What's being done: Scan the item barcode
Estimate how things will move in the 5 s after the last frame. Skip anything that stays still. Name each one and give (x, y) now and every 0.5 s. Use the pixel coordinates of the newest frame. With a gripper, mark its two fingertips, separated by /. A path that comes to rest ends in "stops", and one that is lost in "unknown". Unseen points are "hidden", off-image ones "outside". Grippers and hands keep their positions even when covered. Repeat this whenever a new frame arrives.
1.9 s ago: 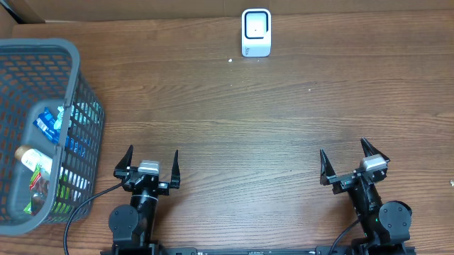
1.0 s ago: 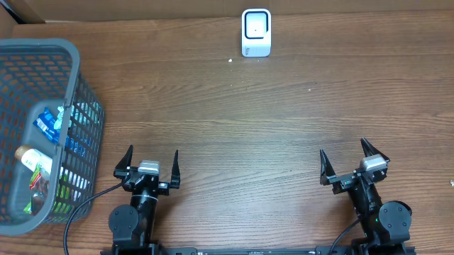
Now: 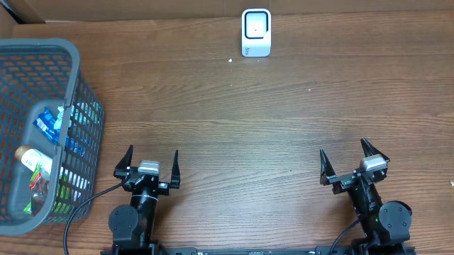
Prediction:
robot's left gripper: (135, 147)/(174, 152) (137, 146)/(175, 152) (144, 145)/(182, 154) (140, 129)/(181, 143) (140, 98)/(180, 111) (131, 81)/(173, 90) (130, 92)/(171, 99) (82, 89)/(130, 78) outside/(12, 101) (12, 147)/(37, 114) (38, 152)/(60, 124)
robot's right gripper: (321, 150)/(359, 139) (322, 148)/(361, 137) (316, 152)/(353, 135) (318, 156)/(357, 134) (322, 155)/(363, 129) (311, 128)/(346, 103) (300, 98)/(330, 85) (298, 96)/(328, 85) (299, 94)/(330, 84) (298, 94)/(329, 85) (298, 96)/(328, 87)

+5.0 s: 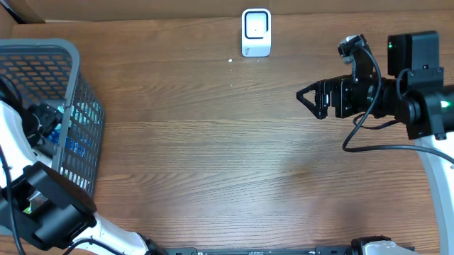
blue snack packet: (58, 133) (58, 133) (60, 135) (23, 99) (81, 37) (175, 87) (211, 114) (209, 124) (209, 128) stops
robot's left gripper: (38, 152)/(60, 124) (62, 159)/(80, 136) (73, 150)/(74, 150) (36, 125)/(37, 124) (93, 59)/(94, 59) (192, 103)/(193, 103) (201, 142)/(215, 139) (192, 97)/(218, 93) (66, 78)/(95, 59) (13, 131)/(27, 100) (58, 132)/(71, 107)

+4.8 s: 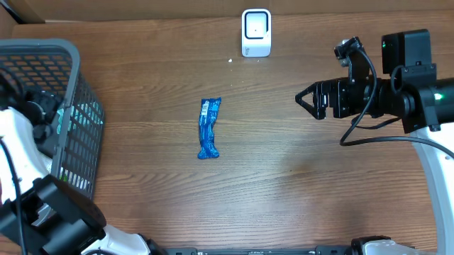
grey plastic basket: (41, 135) (45, 133) (48, 131) (55, 128) stops
teal wipes packet: (78, 117) (87, 115) (95, 113) (107, 116) (110, 120) (110, 120) (109, 121) (106, 122) (85, 94) (123, 73) (225, 103)
white tube with gold cap: (51, 169) (55, 167) (58, 166) (66, 162) stops
green Haribo candy bag: (48, 191) hidden hidden hidden hidden hidden (55, 182) (55, 182) hidden hidden (55, 182)
robot's left gripper: (45, 129)/(57, 102) (63, 136)/(77, 107) (67, 137)/(81, 110) (77, 137)/(84, 122) (66, 119)/(76, 102) (70, 107)/(86, 85) (100, 132)/(111, 114) (107, 123)/(108, 122) (66, 86)/(67, 85) (113, 49)/(115, 48) (237, 100)/(238, 100)

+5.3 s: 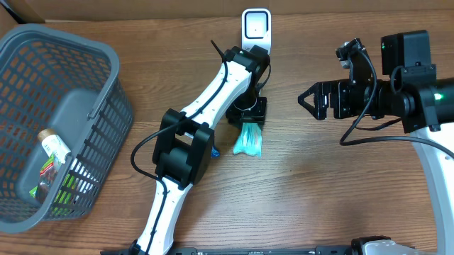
white tube with gold cap: (67, 160) (67, 160) (67, 160) (67, 160) (67, 160) (67, 159) (66, 138) (45, 81) (41, 74) (45, 76) (92, 125)
green Haribo candy bag: (55, 182) (55, 182) (55, 182) (55, 182) (55, 182) (55, 182) (51, 161) (47, 113) (42, 106) (43, 110) (57, 133)
robot's left gripper: (244, 127)/(259, 127) (216, 77)/(242, 74) (62, 73)/(101, 54) (18, 160)/(41, 131) (45, 160)/(67, 140) (63, 163)/(71, 157) (71, 144)/(72, 142) (47, 79)/(48, 78) (43, 72)/(45, 70) stops

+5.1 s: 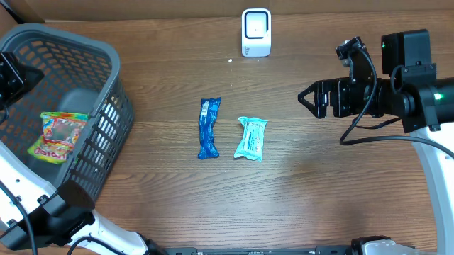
grey plastic basket: (57, 127) (57, 127) (57, 127) (58, 128) (61, 130) (65, 132) stops
white tube with gold cap: (101, 135) (101, 135) (101, 135) (103, 134) (91, 115) (57, 61) (145, 94) (233, 127) (233, 132) stops
green Haribo candy bag: (60, 137) (58, 138) (58, 138) (60, 138) (65, 141) (72, 145) stops
robot's left gripper: (41, 74)/(41, 74) (47, 101)/(60, 91) (101, 125)/(115, 118) (111, 129)/(115, 128) (111, 129)/(112, 129) (56, 56)/(56, 56) (191, 68)/(192, 68) (234, 115)/(234, 115) (227, 128)/(243, 127) (214, 76)/(240, 76) (166, 78)/(186, 76)

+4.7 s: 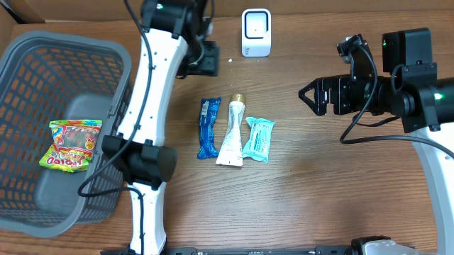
grey plastic basket: (65, 132) (65, 132) (55, 126) stops
green Haribo candy bag: (72, 145) (72, 145) (62, 143) (60, 142) (61, 142) (61, 142) (55, 129) (45, 106) (35, 83) (142, 62) (242, 113)
robot's left gripper: (190, 74)/(212, 74) (159, 89)/(179, 88) (134, 91)/(153, 90) (122, 59)/(145, 56) (7, 112)/(29, 96) (40, 144)/(68, 126) (44, 149)/(77, 133) (66, 144)/(68, 143) (48, 97)/(48, 97) (145, 59)/(146, 59) (271, 93)/(272, 93)
robot's right gripper: (300, 95)/(332, 89) (300, 95)/(332, 89) (296, 94)/(326, 92) (296, 94)/(326, 92) (296, 95)/(327, 94) (296, 92)/(326, 91) (296, 93)/(326, 91) (296, 93)/(326, 92) (296, 93)/(326, 92) (296, 93)/(326, 92) (341, 74)/(372, 81)

